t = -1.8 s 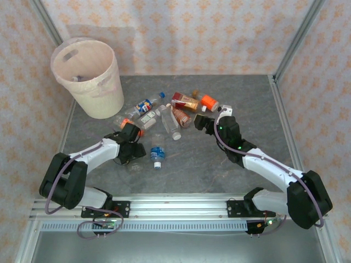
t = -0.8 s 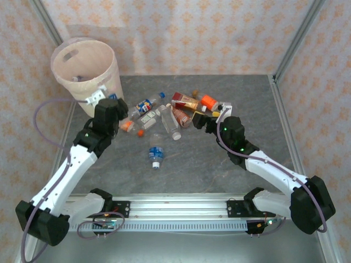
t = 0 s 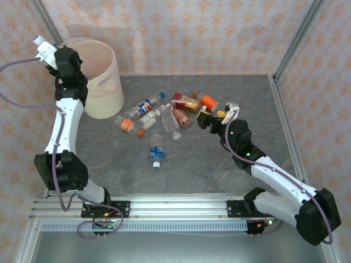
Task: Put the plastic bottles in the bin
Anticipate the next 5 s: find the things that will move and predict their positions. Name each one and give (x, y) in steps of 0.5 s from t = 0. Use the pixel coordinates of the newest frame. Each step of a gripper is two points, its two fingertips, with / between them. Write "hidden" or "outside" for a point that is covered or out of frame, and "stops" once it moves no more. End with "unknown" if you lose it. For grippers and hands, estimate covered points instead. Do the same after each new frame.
clear bottle with blue label: (58, 55) hidden hidden (93, 75) stops
blue-label water bottle with white cap: (156, 151) (156, 151) (156, 151) (156, 151) (156, 151) (156, 151) (156, 151) (157, 150) (158, 150) (150, 131) (124, 97)
robot's left gripper: (52, 60)/(60, 50) (50, 68)/(59, 59) (49, 71)/(64, 58) (49, 66)/(66, 49) (86, 90)/(106, 77) (128, 137)/(148, 133) (145, 149)/(164, 149) (151, 149)/(167, 149) (154, 147)/(165, 148) (146, 128)/(158, 127) (117, 95)/(130, 92)
robot's right gripper: (201, 111)/(218, 112) (203, 112)/(220, 113) (203, 114)/(220, 115) (205, 113)/(222, 115) (206, 116)/(223, 120) (203, 122)/(220, 126) (201, 124)/(218, 129) (202, 123)/(219, 127) (202, 123)/(219, 127) (202, 120)/(219, 124) (201, 118)/(217, 121)

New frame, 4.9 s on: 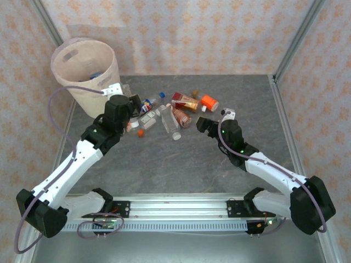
blue-label water bottle with white cap: (129, 105) (104, 68) (91, 46) (97, 52) (102, 59) hidden (92, 71) stops
large clear square bottle: (170, 122) (170, 122) (170, 122) (170, 122) (170, 122) (170, 122) (170, 122) (170, 122) (171, 122) (176, 115) (186, 102)
robot's left gripper: (121, 100)/(134, 97) (92, 59)/(106, 52) (76, 44)/(88, 36) (84, 49)/(94, 42) (88, 56)/(104, 45) (88, 56)/(107, 45) (122, 89)/(141, 81) (121, 106)/(138, 98) (120, 108)/(138, 99) (127, 109)/(144, 100) (148, 101)/(160, 94)
robot's right gripper: (201, 118)/(218, 121) (201, 116)/(217, 119) (202, 115)/(219, 117) (205, 114)/(222, 117) (205, 114)/(222, 117) (204, 117)/(221, 120) (191, 114)/(208, 115) (171, 128)/(187, 125) (166, 126)/(180, 121) (172, 123)/(181, 120) (190, 104)/(196, 106)

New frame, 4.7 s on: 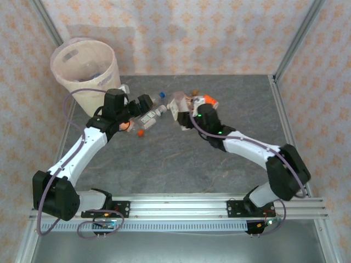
large clear square bottle: (179, 110) (183, 95) (176, 86) (173, 87) (169, 91) (150, 82) (109, 64) (86, 57) (85, 61) (86, 68) (87, 74)
robot's left gripper: (133, 108)/(149, 100) (159, 97)/(168, 91) (169, 87)/(173, 84) (173, 83)/(174, 80) (168, 86)/(171, 84) (155, 88)/(162, 86) (93, 55)/(106, 52) (66, 49)/(78, 47) (79, 57)/(96, 58) (86, 62)/(109, 59) (112, 98)/(133, 90)
robot's right gripper: (179, 114)/(188, 112) (190, 97)/(193, 99) (185, 88)/(184, 91) (183, 89)/(181, 92) (187, 90)/(188, 95) (199, 95)/(209, 101) (205, 97)/(217, 104) (206, 97)/(218, 104) (207, 97)/(219, 103) (207, 98)/(220, 104) (208, 102)/(222, 109)

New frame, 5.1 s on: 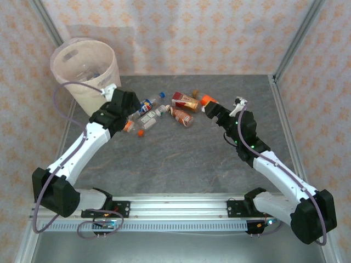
clear bottle with orange label and orange cap: (127, 125) (127, 125) (127, 125) (122, 122) (106, 96) (89, 71) (87, 63) (89, 60) (90, 58) hidden hidden
robot's left gripper: (111, 109)/(131, 99) (114, 129)/(130, 118) (119, 130)/(132, 119) (123, 132)/(132, 124) (122, 122)/(131, 116) (96, 82)/(107, 77) (65, 56)/(75, 49) (62, 55)/(68, 46) (74, 58)/(82, 42) (74, 53)/(87, 35) (106, 81)/(119, 68)
robot's right gripper: (209, 103)/(222, 109) (212, 105)/(225, 112) (212, 106)/(226, 113) (212, 106)/(226, 113) (212, 106)/(226, 113) (212, 103)/(226, 110) (212, 103)/(226, 110) (213, 104)/(226, 111) (216, 106)/(229, 113) (213, 109)/(227, 116) (203, 107)/(219, 112)

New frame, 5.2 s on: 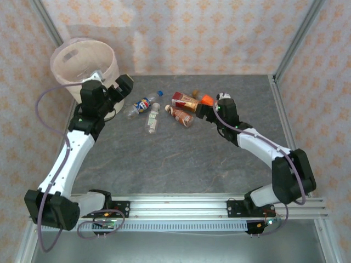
brown-label bottle: (180, 116) (180, 116) (180, 116) (183, 114) (190, 111) (194, 108) (191, 108) (174, 104) (158, 100) (126, 81) (98, 62)
robot's left gripper: (114, 91)/(128, 79) (120, 113)/(134, 103) (120, 113)/(135, 103) (125, 113)/(140, 104) (141, 111)/(156, 103) (175, 100)/(186, 96) (186, 97)/(196, 95) (188, 98)/(194, 97) (160, 88)/(167, 87) (106, 67)/(114, 64) (63, 39)/(71, 34)
robot's right gripper: (200, 107)/(217, 111) (185, 113)/(201, 111) (177, 122)/(191, 117) (182, 125)/(191, 122) (189, 123)/(199, 122) (190, 118)/(197, 118) (186, 121)/(192, 120) (186, 124)/(194, 123) (200, 112)/(217, 112) (210, 110)/(228, 115) (210, 110)/(228, 115)

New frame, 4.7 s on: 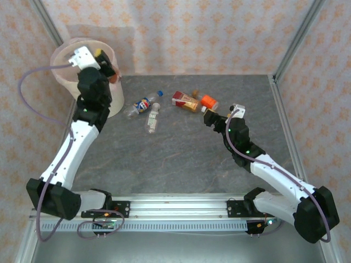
brown-label bottle: (109, 70) (91, 57) (97, 62) hidden hidden (97, 66) stops
orange-label bottle with gold cap: (206, 100) (206, 100) (206, 100) (206, 100) (206, 100) (206, 100) (206, 100) (207, 100) (209, 102) (215, 107) (207, 113)
robot's left gripper: (88, 55)/(97, 51) (69, 43)/(76, 39) (83, 51)/(92, 44) (95, 61)/(111, 49) (116, 69)/(136, 62) (131, 90)/(149, 85) (125, 100)/(144, 94) (125, 101)/(144, 95) (129, 102)/(147, 96) (141, 102)/(157, 97) (169, 103)/(185, 100)
robot's right gripper: (210, 110)/(228, 115) (210, 110)/(228, 115) (210, 111)/(228, 116) (210, 112)/(227, 117) (211, 107)/(227, 113) (209, 103)/(226, 105) (205, 101)/(219, 99) (201, 105)/(213, 102) (208, 111)/(217, 110) (211, 115)/(220, 117) (199, 123)/(207, 123)

